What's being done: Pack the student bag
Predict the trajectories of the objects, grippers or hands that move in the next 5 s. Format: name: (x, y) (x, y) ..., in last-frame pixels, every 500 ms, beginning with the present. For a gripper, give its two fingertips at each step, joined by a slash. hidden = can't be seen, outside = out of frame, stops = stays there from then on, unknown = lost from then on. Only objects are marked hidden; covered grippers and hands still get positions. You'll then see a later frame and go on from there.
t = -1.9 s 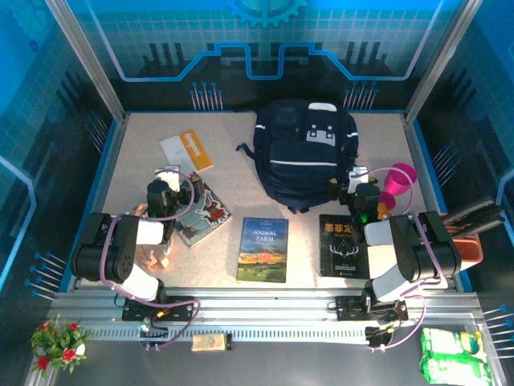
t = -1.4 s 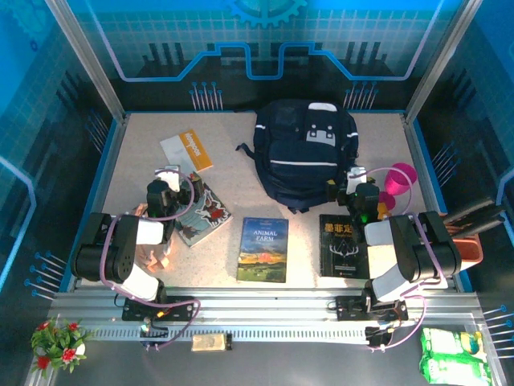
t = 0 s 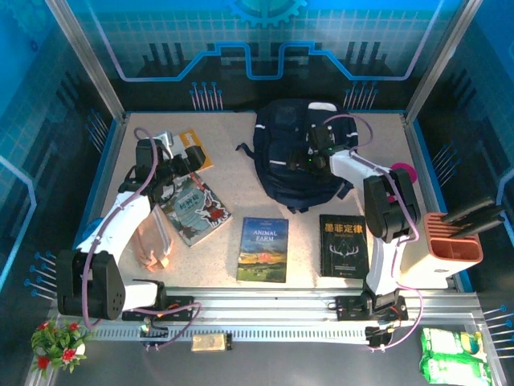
navy blue backpack: (305, 154) (285, 154) (273, 154) (274, 154) (275, 154) (275, 154) (279, 153) (284, 149) (281, 148) (277, 147) (276, 146)
robot's left gripper: (177, 163)/(200, 153) (190, 168)/(211, 159) (229, 189)/(249, 179) (235, 196)/(255, 184) (238, 194)/(257, 182) (239, 194)/(258, 182) (241, 186)/(261, 175) (224, 163)/(246, 152) (245, 179)/(268, 177) (278, 188)/(295, 188) (289, 181)/(298, 181)
robot's right gripper: (292, 164)/(315, 169) (243, 165)/(264, 169) (299, 151)/(317, 161) (314, 166)/(322, 173) (314, 166)/(320, 171) (312, 168)/(318, 173) (319, 172)/(319, 172) (310, 169)/(311, 170) (306, 163)/(307, 164) (304, 162)/(305, 163) (303, 160)/(304, 161)

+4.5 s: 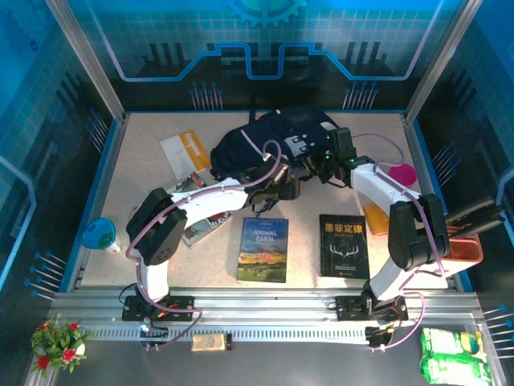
navy blue backpack: (277, 147) (276, 146) (275, 146) (275, 146) (275, 146) (276, 146) (278, 147) (280, 150) (284, 153) stops
robot's left gripper: (277, 188)/(295, 188) (289, 181)/(298, 181) (286, 178)/(293, 177) (288, 176)/(291, 176) (274, 183)/(275, 183) (257, 188)/(257, 188) (247, 190)/(247, 190) (256, 194)/(257, 194) (268, 196)/(268, 196) (273, 197)/(273, 197) (269, 199)/(269, 199)
robot's right gripper: (304, 162)/(305, 163) (303, 160)/(304, 161) (302, 160)/(303, 161) (302, 160)/(303, 161) (304, 161)/(304, 161) (304, 162)/(305, 163) (308, 162)/(309, 163) (314, 164)/(324, 178) (289, 169)/(298, 189) (282, 178)/(288, 194) (286, 184)/(287, 187)

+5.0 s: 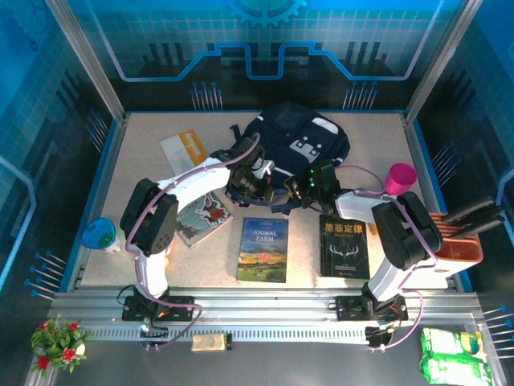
navy blue backpack: (287, 154) (297, 154) (293, 156) (289, 157) stops
robot's left gripper: (269, 200)/(269, 200) (251, 193)/(252, 193) (251, 198)/(251, 198) (283, 201)/(283, 201) (285, 203)/(285, 203) (286, 205)/(286, 205) (258, 200)/(259, 200) (250, 198)/(250, 198) (253, 197)/(253, 197) (273, 203)/(273, 203) (275, 203)/(275, 203)
robot's right gripper: (287, 184)/(288, 187) (298, 176)/(300, 178) (292, 172)/(294, 175) (321, 166)/(329, 179) (304, 184)/(313, 201) (306, 194)/(309, 201) (314, 190)/(316, 192) (322, 177)/(324, 179) (322, 170)/(328, 176) (311, 174)/(325, 192) (304, 189)/(317, 209)

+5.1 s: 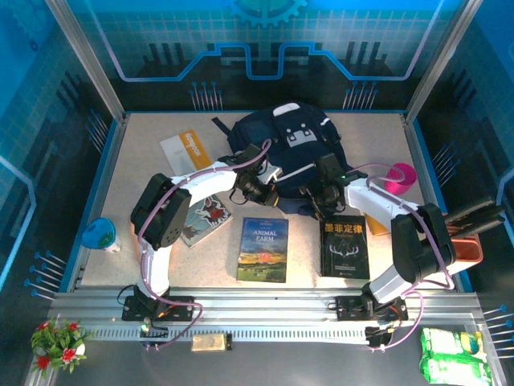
robot's left gripper: (275, 203)/(275, 204) (267, 203)/(267, 203) (246, 177)/(247, 177) (248, 183)/(249, 183) (245, 180)/(246, 180) (243, 172)/(244, 172) (241, 162)/(244, 164) (223, 152)/(241, 157) (189, 163)/(217, 159) (183, 168)/(210, 163) (195, 192)/(219, 183)
robot's right gripper: (305, 194)/(317, 212) (309, 202)/(313, 206) (313, 193)/(314, 194) (304, 186)/(313, 198) (309, 194)/(312, 198) (311, 193)/(313, 195) (312, 193)/(314, 195) (306, 181)/(317, 189) (275, 193)/(298, 192) (270, 227)/(291, 220) (259, 219)/(279, 213)

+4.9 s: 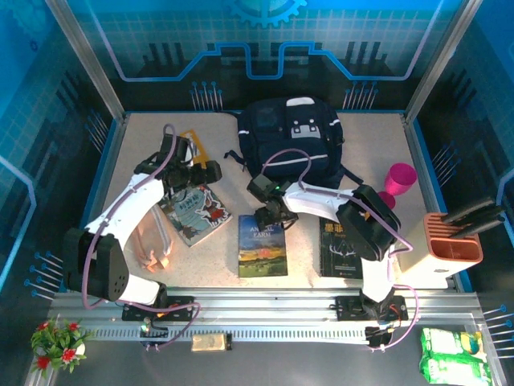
Animal Farm book: (262, 245) (259, 239) (259, 238) (259, 238) (260, 237) (258, 231) (255, 226) (240, 188) (225, 150) (225, 141) (224, 142)
robot's left gripper: (191, 182)/(217, 174) (208, 220)/(230, 208) (225, 237)/(242, 225) (233, 238)/(244, 230) (241, 234)/(249, 230) (247, 232)/(253, 229) (245, 224)/(247, 223) (215, 189)/(217, 187) (212, 155)/(213, 153) (213, 145)/(213, 143) (212, 145)/(212, 143)
robot's right gripper: (266, 225)/(286, 218) (263, 216)/(283, 212) (274, 224)/(287, 224) (275, 226)/(285, 226) (277, 226)/(286, 226) (277, 226)/(285, 226) (275, 219)/(288, 220) (271, 187)/(293, 193) (261, 170)/(272, 183) (246, 150)/(252, 165) (240, 153)/(242, 159)

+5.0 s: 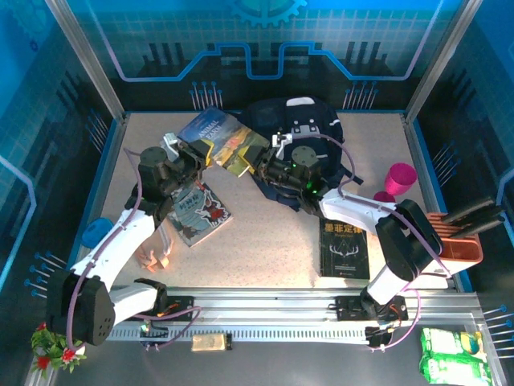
navy blue backpack: (292, 150) (292, 150) (292, 150) (292, 150) (292, 150) (292, 150) (292, 150) (292, 151) (288, 154) (281, 158) (276, 157)
Animal Farm book: (224, 142) (254, 147) (315, 145) (348, 152) (353, 157) (353, 157) (360, 160) (366, 168) (339, 163) (300, 154) (284, 145)
robot's left gripper: (212, 146)/(212, 144) (206, 166)/(217, 151) (247, 163)/(270, 164) (282, 164)/(297, 177) (285, 164)/(291, 174) (283, 169)/(289, 179) (287, 172)/(288, 172) (289, 144)/(289, 144) (281, 134)/(282, 134) (277, 135)/(277, 135) (271, 130)/(272, 130)
robot's right gripper: (240, 153)/(242, 157) (265, 156)/(266, 158) (326, 153)/(327, 154) (358, 164)/(359, 165) (358, 166)/(360, 168) (359, 167)/(360, 168) (363, 169)/(365, 171) (373, 177)/(375, 179) (341, 176)/(343, 177) (308, 163)/(309, 164) (289, 149)/(290, 151)

